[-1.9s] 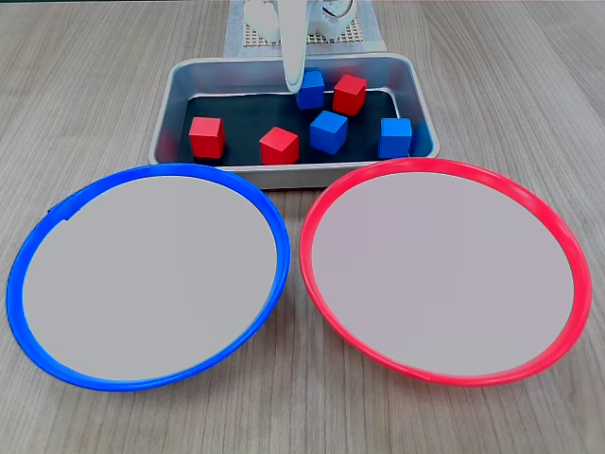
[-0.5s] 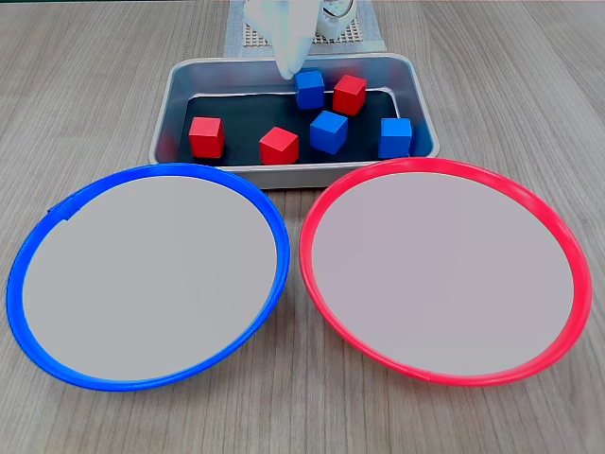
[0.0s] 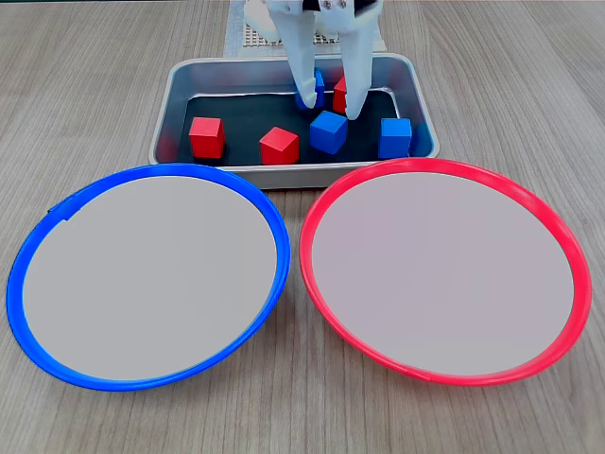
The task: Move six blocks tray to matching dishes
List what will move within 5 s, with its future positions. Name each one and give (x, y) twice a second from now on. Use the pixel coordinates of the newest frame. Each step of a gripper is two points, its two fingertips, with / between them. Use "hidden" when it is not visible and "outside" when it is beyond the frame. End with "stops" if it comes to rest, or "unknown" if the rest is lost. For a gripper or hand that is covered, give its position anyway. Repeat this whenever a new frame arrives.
blue block: (328, 132) (281, 99) (228, 158) (188, 280) (180, 290) (173, 300) stops
red block: (279, 147) (279, 147) (279, 147) (279, 146) (278, 144) (278, 142) (378, 186) (428, 256) (428, 288) stops
red block: (206, 137) (206, 137) (206, 137) hidden hidden (206, 137) (206, 137) (206, 137) (213, 133) (226, 126) (238, 119)
white robot gripper: (310, 106)/(353, 118) (266, 82)/(301, 99) (214, 131)/(244, 150) (189, 212)/(219, 229) (222, 178)/(252, 193) (254, 144)/(286, 157) (355, 176)/(397, 194) (333, 123)/(355, 131) (273, 83)/(279, 88) (250, 98)/(255, 109) (227, 113)/(232, 131)

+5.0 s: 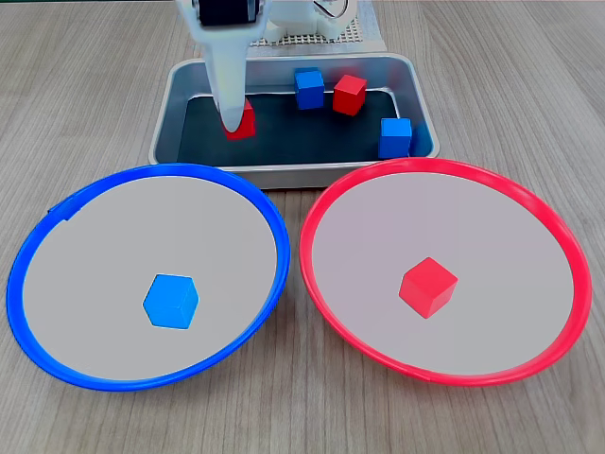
red block: (428, 288) (423, 292) (409, 305) stops
red block: (238, 119) (460, 210) (451, 271) stops
blue block: (395, 138) (395, 138) (395, 138) (395, 138) (395, 138) (392, 135) (297, 127) (217, 260) (210, 274) stops
white robot gripper: (227, 113)/(232, 131) (428, 189)/(463, 202) (400, 167)/(415, 174) (381, 103)/(382, 117) (384, 114)/(384, 133) (388, 124)/(387, 145) (295, 114)/(294, 134) (210, 226)/(219, 254) (268, 123)/(280, 128) (330, 67)/(336, 62) (335, 92)/(351, 73)

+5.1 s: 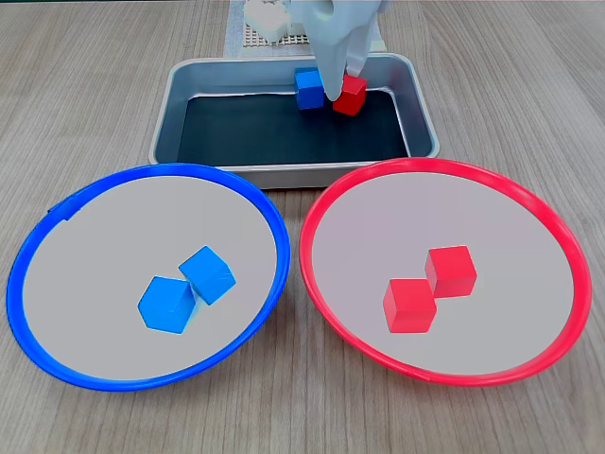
blue block: (166, 305) (166, 305) (166, 305) (166, 305) (166, 305) (166, 305) (166, 305) (166, 305) (166, 305) (156, 300) (151, 299)
red block: (349, 96) (353, 102) (427, 194) (391, 264) (378, 277) stops
blue block: (309, 90) (309, 90) (309, 90) (309, 90) (309, 90) (309, 90) (307, 90) (274, 109) (200, 154) (195, 266) (193, 311)
white robot gripper: (333, 99)/(353, 77) (342, 111)/(364, 88) (407, 200)/(450, 175) (342, 106)/(364, 96) (280, 54)/(303, 49) (289, 67)/(324, 63) (289, 90)/(326, 85) (258, 112)/(291, 114) (184, 146)/(220, 168) (163, 136)/(179, 143) (259, 87)/(263, 86)

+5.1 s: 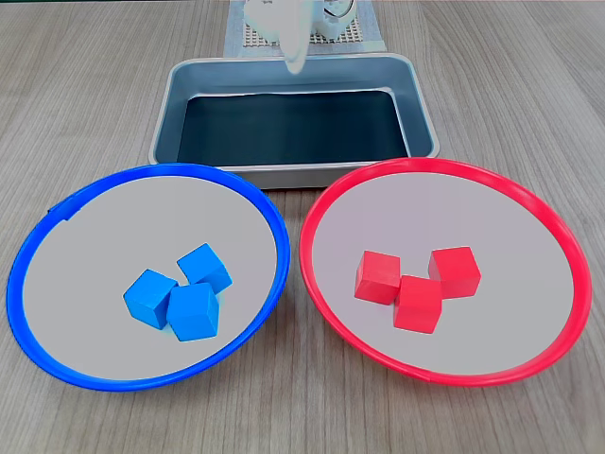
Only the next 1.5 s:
white robot gripper: (294, 73)/(296, 70) (296, 89)/(292, 82) (299, 92)/(297, 85) (299, 92)/(297, 85)

